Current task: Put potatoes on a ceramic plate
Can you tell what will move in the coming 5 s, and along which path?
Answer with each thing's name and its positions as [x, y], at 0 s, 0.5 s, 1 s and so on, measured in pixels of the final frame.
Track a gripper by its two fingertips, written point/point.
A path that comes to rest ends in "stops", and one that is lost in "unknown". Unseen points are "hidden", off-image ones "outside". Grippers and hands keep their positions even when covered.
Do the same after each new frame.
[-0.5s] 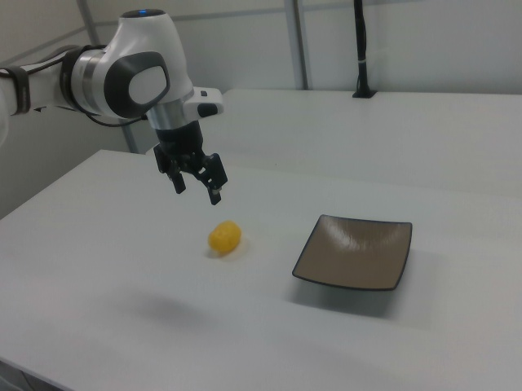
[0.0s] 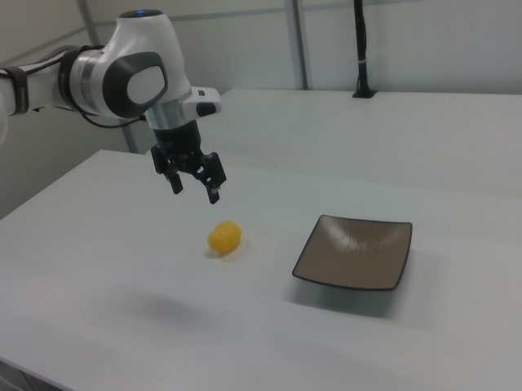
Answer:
yellow potato: [224, 237] [224, 237] [224, 237] [224, 237] [224, 237] [225, 236] [226, 232] [237, 229] [253, 225] [270, 221] [306, 237]
gripper: [215, 201]/[181, 193] [216, 195]/[183, 186] [223, 204]/[195, 192] [232, 228]/[205, 215] [236, 238]/[210, 225] [236, 246]/[211, 233] [233, 245]/[216, 235] [232, 222]/[212, 215] [258, 218]/[233, 214] [284, 227]/[259, 224] [321, 245]/[294, 242]

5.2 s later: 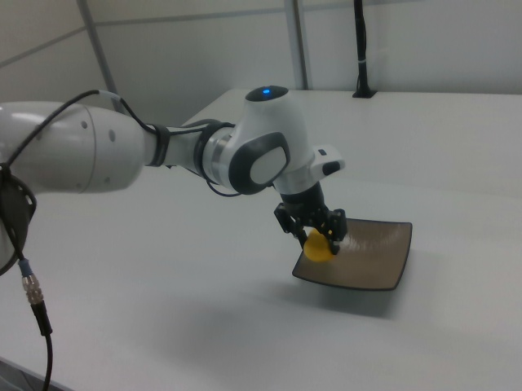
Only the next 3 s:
yellow potato: [321, 244] [331, 251] [340, 257] [342, 256] stops
gripper: [335, 252]/[308, 248] [345, 248]/[308, 243] [329, 246]/[294, 236] [276, 235]/[243, 223] [220, 220]/[188, 211] [199, 209]/[167, 200] [214, 201]/[183, 191]

